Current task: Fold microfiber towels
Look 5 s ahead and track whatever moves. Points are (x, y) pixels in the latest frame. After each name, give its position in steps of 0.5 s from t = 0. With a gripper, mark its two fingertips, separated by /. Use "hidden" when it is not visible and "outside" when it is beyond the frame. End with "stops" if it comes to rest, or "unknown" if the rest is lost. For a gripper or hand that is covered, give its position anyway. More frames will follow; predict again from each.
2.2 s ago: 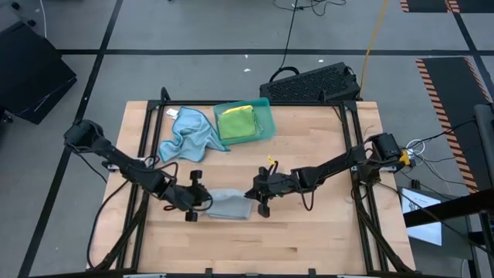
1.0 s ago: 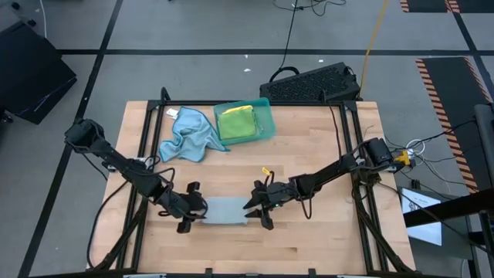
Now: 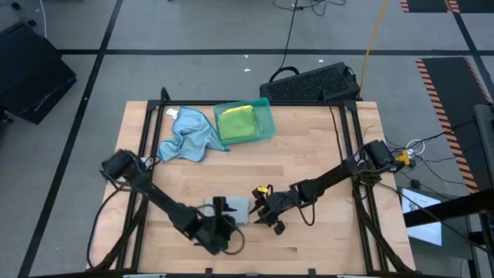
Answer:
grey microfiber towel: (225, 210) (226, 210) (227, 209) (228, 208) (231, 204) (232, 198) (231, 194) (233, 185) (236, 168) (241, 145) (244, 130)
robot's left gripper: (237, 210)/(237, 226) (228, 212)/(230, 227) (224, 207)/(226, 220) (227, 203)/(228, 216) (228, 200)/(229, 213) (234, 196)/(237, 211) (238, 190)/(244, 208) (235, 183)/(240, 195) (238, 171)/(238, 172) (229, 127)/(229, 128) (240, 108)/(240, 109)
robot's right gripper: (254, 222)/(249, 214) (251, 218)/(245, 207) (251, 217)/(244, 207) (251, 212)/(244, 207) (250, 209)/(249, 208) (246, 202)/(246, 201) (243, 191)/(243, 191) (244, 186)/(243, 185) (255, 175)/(255, 168) (260, 173)/(260, 165) (256, 134)/(257, 131)

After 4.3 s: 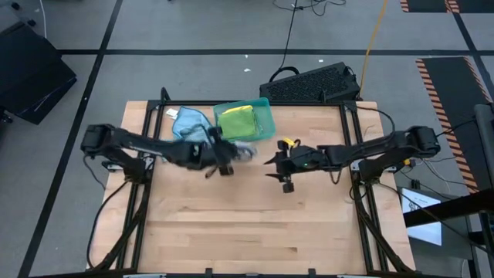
grey microfiber towel: (240, 151) (243, 136) (246, 120) (246, 116) (247, 114) (248, 116) (249, 119) (249, 121) (249, 122) (248, 123) (242, 122)
robot's left gripper: (234, 145)/(235, 145) (233, 110)/(233, 111) (240, 111)/(240, 111) (237, 109)/(237, 109) (240, 113)/(241, 114) (241, 118)/(242, 121) (245, 119)/(246, 130) (233, 115)/(235, 124) (231, 110)/(235, 120) (233, 117)/(235, 124) (223, 112)/(223, 113)
robot's right gripper: (264, 174)/(264, 164) (255, 150)/(255, 145) (252, 132)/(253, 131) (244, 129)/(244, 129) (251, 115)/(251, 115) (254, 111)/(254, 110) (263, 115)/(263, 114) (269, 119)/(269, 118) (272, 125)/(272, 124) (272, 129)/(272, 128) (272, 129)/(272, 128)

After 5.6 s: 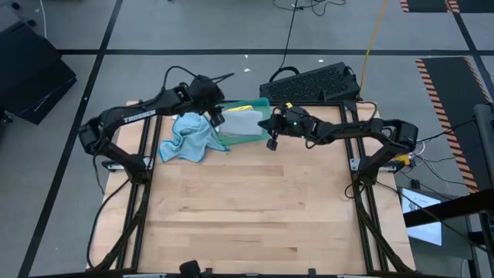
blue microfiber towel: (191, 137) (191, 137) (191, 137) (191, 137) (191, 137) (191, 137) (191, 137) (191, 137) (191, 137) (191, 137) (200, 150)
robot's left gripper: (219, 100)/(223, 108) (234, 114)/(235, 115) (230, 114)/(231, 114) (246, 109)/(246, 110) (249, 121)/(249, 121) (247, 120)/(247, 120) (233, 116)/(233, 116) (228, 118)/(228, 118) (215, 132)/(217, 137) (203, 137)/(208, 146) (210, 151)/(210, 151)
robot's right gripper: (257, 124)/(258, 123) (258, 122)/(259, 121) (262, 122)/(262, 122) (266, 140)/(266, 140) (274, 143)/(274, 143) (276, 143)/(276, 143) (276, 144)/(276, 144) (276, 144)/(276, 144) (277, 146)/(277, 146) (276, 154)/(276, 154) (272, 161)/(272, 161)

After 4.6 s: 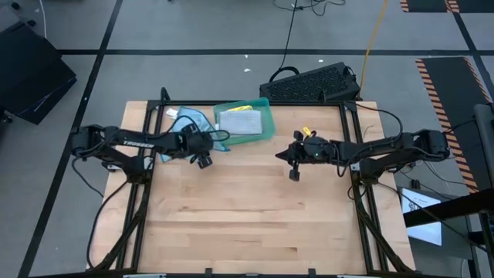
blue microfiber towel: (191, 137) (202, 154) (207, 170) (206, 179) (206, 179) (206, 179) (208, 181) (214, 186) (219, 190) stops
robot's left gripper: (204, 140)/(208, 148) (213, 156)/(213, 156) (208, 187)/(208, 189) (214, 199)/(216, 212) (235, 203)/(236, 215) (236, 203)/(237, 211) (241, 207)/(241, 208) (241, 206)/(241, 206) (241, 216)/(241, 217) (233, 206)/(234, 209) (230, 194)/(235, 207)
robot's right gripper: (275, 155)/(275, 155) (269, 162)/(269, 162) (261, 181)/(261, 176) (262, 191)/(262, 186) (263, 192)/(263, 187) (264, 194)/(263, 189) (264, 195)/(263, 190) (258, 205)/(257, 194) (240, 209)/(237, 200) (237, 206)/(237, 205) (235, 200)/(235, 200)

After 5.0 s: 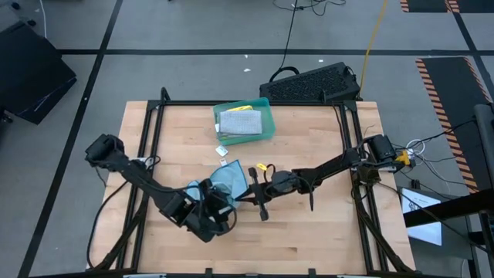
blue microfiber towel: (220, 189) (218, 193) (217, 198) (216, 202) (215, 205) (216, 206) (227, 197) (241, 173) (252, 164) (261, 172) (260, 188)
robot's left gripper: (230, 194)/(235, 207) (230, 200)/(230, 201) (220, 220)/(220, 220) (211, 226)/(211, 226) (207, 219)/(207, 220) (206, 218)/(206, 218) (205, 208)/(205, 209) (208, 173)/(208, 175) (206, 145)/(206, 145) (218, 182)/(218, 182) (215, 193)/(214, 194)
robot's right gripper: (235, 200)/(235, 200) (236, 201)/(236, 201) (247, 203)/(245, 197) (248, 199)/(245, 191) (246, 196)/(244, 189) (246, 192)/(246, 192) (257, 186)/(257, 186) (284, 147)/(284, 147) (307, 128)/(307, 128) (303, 164)/(303, 164) (288, 163)/(288, 163)

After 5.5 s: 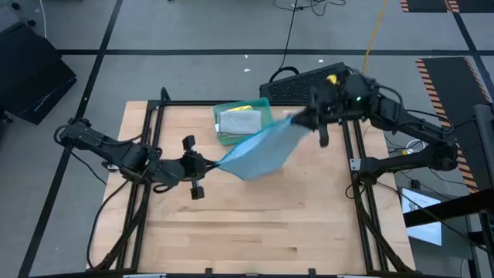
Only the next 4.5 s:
blue microfiber towel: (263, 151) (259, 186) (259, 206) (256, 213) (255, 210) (254, 200) (252, 189) (254, 197) stops
robot's left gripper: (220, 164)/(220, 165) (220, 206)/(220, 206) (217, 201)/(217, 202) (212, 236)/(212, 236) (220, 162)/(220, 163) (207, 159)/(207, 159) (207, 207)/(207, 207) (214, 212)/(213, 213) (213, 202)/(213, 203) (212, 187)/(212, 188)
robot's right gripper: (288, 120)/(288, 120) (308, 188)/(308, 188) (313, 196)/(313, 196) (305, 220)/(304, 220) (293, 164)/(293, 164) (299, 149)/(299, 149) (303, 199)/(303, 199) (299, 200)/(299, 200) (290, 185)/(290, 185) (289, 184)/(289, 184)

